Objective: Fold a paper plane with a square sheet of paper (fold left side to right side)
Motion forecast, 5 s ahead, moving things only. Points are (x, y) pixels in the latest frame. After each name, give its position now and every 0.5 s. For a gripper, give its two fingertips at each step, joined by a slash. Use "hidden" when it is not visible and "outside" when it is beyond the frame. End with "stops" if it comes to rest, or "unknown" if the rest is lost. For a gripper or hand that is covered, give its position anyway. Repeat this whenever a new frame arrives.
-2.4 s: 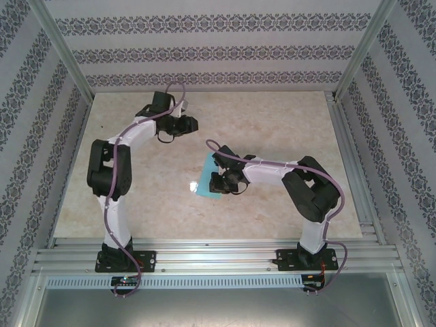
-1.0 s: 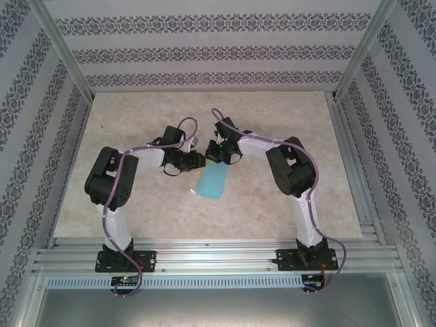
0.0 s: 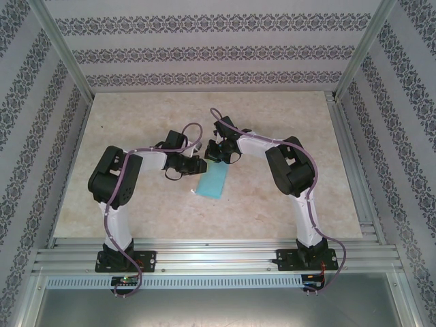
light blue paper: (213, 176) (213, 176) (213, 176) (213, 176) (213, 176) (213, 176) (213, 176) (213, 176) (214, 175) (210, 171) (207, 168)
robot's left gripper: (205, 171)/(208, 171) (202, 181)/(205, 181) (201, 189)/(204, 189) (198, 196)/(200, 196) (191, 184)/(200, 184) (193, 190)/(202, 187) (196, 190)/(202, 188) (198, 195)/(202, 194) (201, 192)/(203, 191) (200, 184)/(200, 184) (200, 182)/(200, 182)
robot's right gripper: (206, 159)/(207, 159) (206, 159)/(207, 159) (206, 159)/(207, 160) (206, 159)/(207, 159) (209, 147)/(216, 149) (228, 175)/(235, 178) (224, 180)/(230, 183) (223, 181)/(229, 184) (220, 181)/(226, 184) (222, 184)/(228, 189) (216, 177)/(222, 185)

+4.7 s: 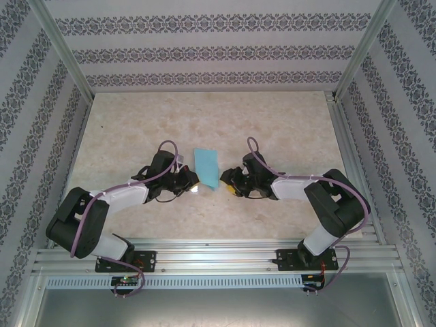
light blue paper: (207, 168) (207, 168) (207, 168) (207, 168) (210, 163) (223, 148) (235, 159) (230, 172) (225, 181) stops
robot's left gripper: (200, 182)/(200, 182) (200, 182)/(200, 182) (200, 182)/(200, 182) (200, 182)/(200, 182) (202, 179)/(202, 179) (224, 159)/(224, 159) (229, 178)/(229, 178) (212, 194)/(221, 189) (218, 197)/(230, 204) (220, 191)/(232, 200) (226, 191)/(229, 193)
robot's right gripper: (220, 181)/(226, 188) (216, 179)/(221, 187) (212, 181)/(215, 186) (215, 175)/(218, 179) (217, 177)/(217, 177) (233, 159)/(233, 159) (244, 168)/(244, 168) (240, 184)/(240, 184) (233, 183)/(233, 183) (232, 187)/(232, 187) (232, 187)/(233, 188)

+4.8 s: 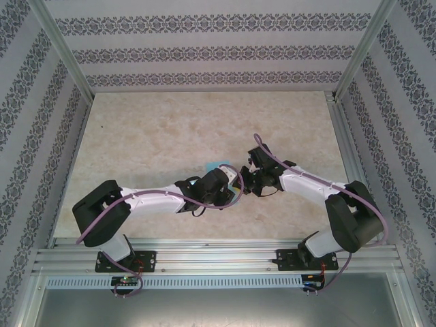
robot's left gripper: (224, 190)/(231, 195) (230, 192)/(230, 192) (217, 195)/(217, 195) (213, 191)/(213, 191) (209, 190)/(209, 190) (206, 189)/(206, 189) stops
robot's right gripper: (233, 188)/(233, 188) (230, 182)/(236, 188) (239, 179)/(243, 182) (225, 196)/(225, 196) (222, 202)/(222, 203) stops

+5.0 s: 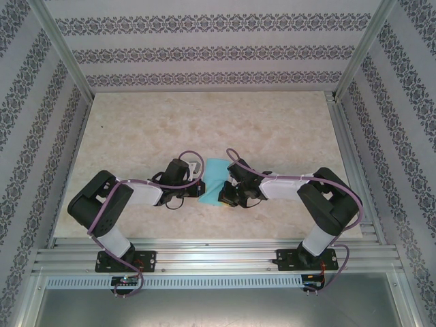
robot's left gripper: (205, 188)/(205, 188) (205, 188)/(205, 188) (205, 188)/(205, 188) (205, 188)/(205, 188) (206, 189)/(206, 189) (204, 188)/(207, 189) (197, 176)/(200, 176) (206, 190)/(207, 190) (207, 193)/(208, 193) (205, 195)/(206, 195) (204, 195)/(206, 195)
robot's right gripper: (219, 202)/(221, 203) (218, 185)/(219, 186) (212, 184)/(212, 185) (211, 187)/(212, 188) (213, 189)/(213, 189) (213, 190)/(214, 190) (213, 190)/(213, 190) (212, 190)/(213, 190) (212, 190)/(213, 190) (212, 190)/(212, 190) (213, 186)/(213, 186)

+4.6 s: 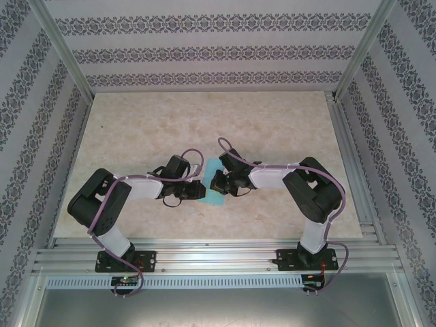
robot's left gripper: (204, 195)/(205, 195) (204, 195)/(205, 195) (205, 195)/(206, 195) (205, 195)/(206, 195) (207, 194)/(208, 194) (207, 194)/(208, 194) (206, 194)/(208, 194) (210, 190)/(211, 190) (210, 195)/(211, 195) (205, 198)/(206, 198) (193, 201)/(194, 201)
robot's right gripper: (212, 190)/(212, 190) (212, 184)/(212, 184) (211, 192)/(211, 192) (213, 192)/(213, 192) (227, 184)/(227, 184) (230, 174)/(230, 174) (221, 187)/(221, 187) stops

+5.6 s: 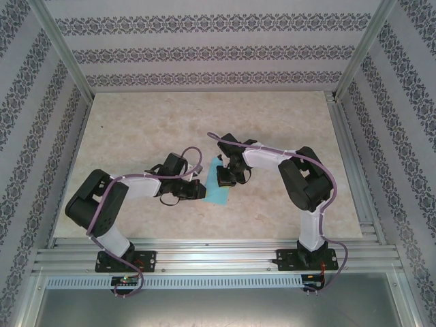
robot's left gripper: (206, 196)/(207, 196) (205, 198)/(205, 198) (205, 198)/(205, 198) (205, 198)/(205, 198) (206, 197)/(206, 197) (206, 197)/(206, 197) (205, 197)/(205, 197) (198, 194)/(204, 193) (195, 190)/(203, 189) (206, 177)/(212, 176) (207, 178)/(213, 178)
robot's right gripper: (222, 187)/(222, 187) (221, 186)/(222, 186) (210, 196)/(210, 196) (212, 195)/(212, 195) (223, 189)/(224, 189) (236, 184)/(237, 184) (230, 175)/(232, 175) (226, 177)/(233, 177) (227, 177)/(235, 180) stops

